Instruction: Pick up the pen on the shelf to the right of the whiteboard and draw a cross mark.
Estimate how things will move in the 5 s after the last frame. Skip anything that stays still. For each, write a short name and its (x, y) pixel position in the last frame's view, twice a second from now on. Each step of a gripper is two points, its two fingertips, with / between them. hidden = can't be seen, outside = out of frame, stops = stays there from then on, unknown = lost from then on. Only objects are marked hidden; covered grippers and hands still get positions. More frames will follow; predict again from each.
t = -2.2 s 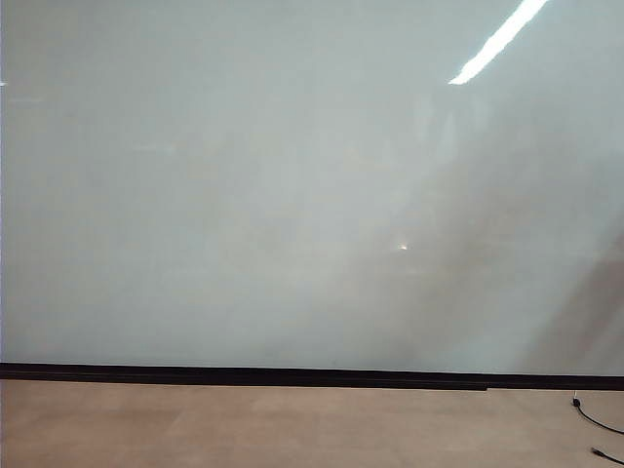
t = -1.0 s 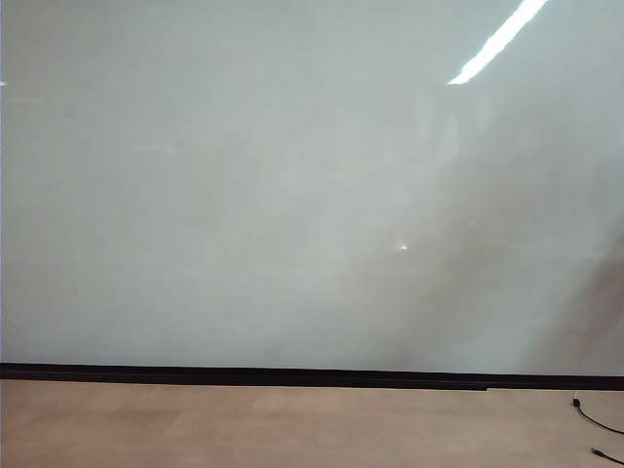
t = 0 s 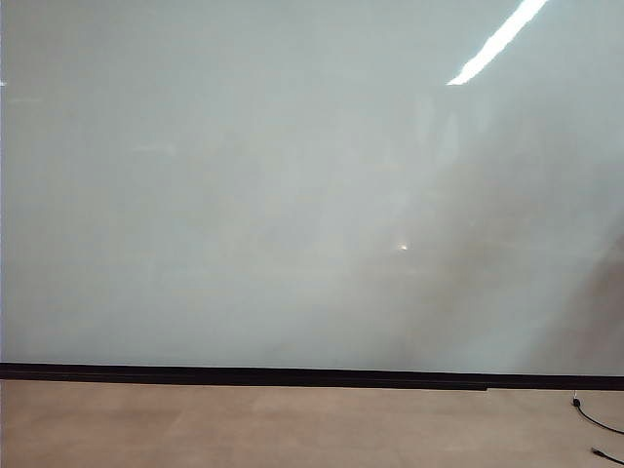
white marker pen with black band: hidden hidden hidden hidden hidden hidden hidden hidden hidden (514, 182) (411, 182)
robot's right gripper: outside outside outside outside outside outside outside outside outside (534, 168)/(540, 171) (425, 181)/(429, 184)

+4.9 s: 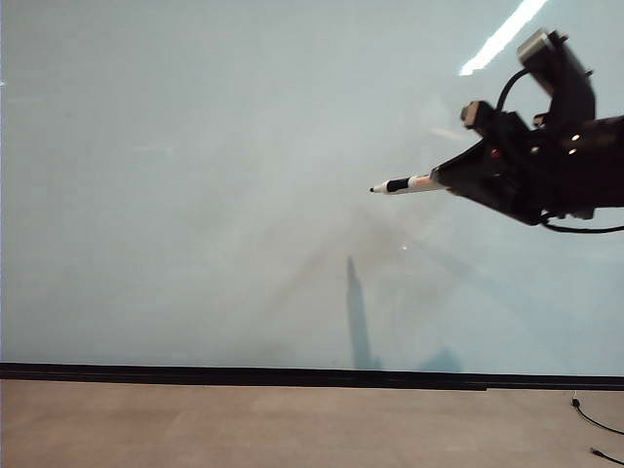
white marker pen with black band: (418, 183) (400, 177) (397, 169) (375, 138) (365, 139) (357, 143) (352, 153) (358, 160) (358, 163) (368, 176) (389, 195)
robot's right gripper: (437, 177)/(441, 180) (414, 165)/(418, 168) (411, 164)/(415, 168) (392, 128)/(396, 132) (379, 132)/(383, 135) (370, 137)/(374, 141) (365, 148)/(369, 151) (370, 154)/(374, 157) (373, 159)/(377, 162) (382, 170)/(387, 173) (402, 187)/(407, 190)

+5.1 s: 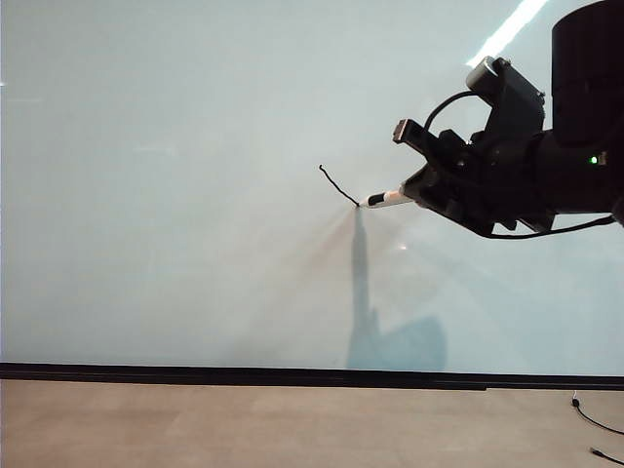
white marker pen with black band: (393, 198) (407, 206) (385, 196) (363, 199) (348, 208) (356, 197) (371, 182) (385, 163) (398, 148) (411, 135) (424, 117)
robot's right gripper: (407, 191)/(412, 194) (423, 199)/(428, 202) (418, 188)/(423, 191) (351, 197)/(356, 198) (356, 198)/(360, 198) (365, 185)/(370, 185) (381, 169)/(386, 169) (393, 147)/(398, 146) (411, 128)/(416, 128) (421, 115)/(426, 114) (453, 78)/(458, 77)

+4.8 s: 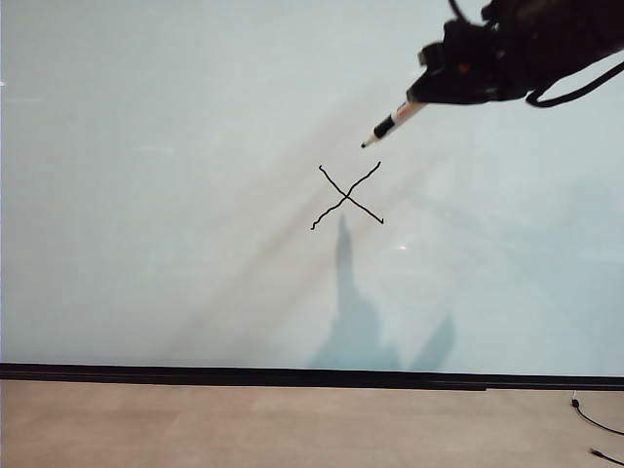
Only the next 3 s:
white marker pen with black band: (403, 114) (475, 124) (523, 144) (557, 147) (597, 154) hidden hidden
robot's right gripper: (416, 95)/(421, 94) (510, 83)/(515, 83) (551, 115)/(556, 114) (585, 123)/(590, 123) outside outside outside

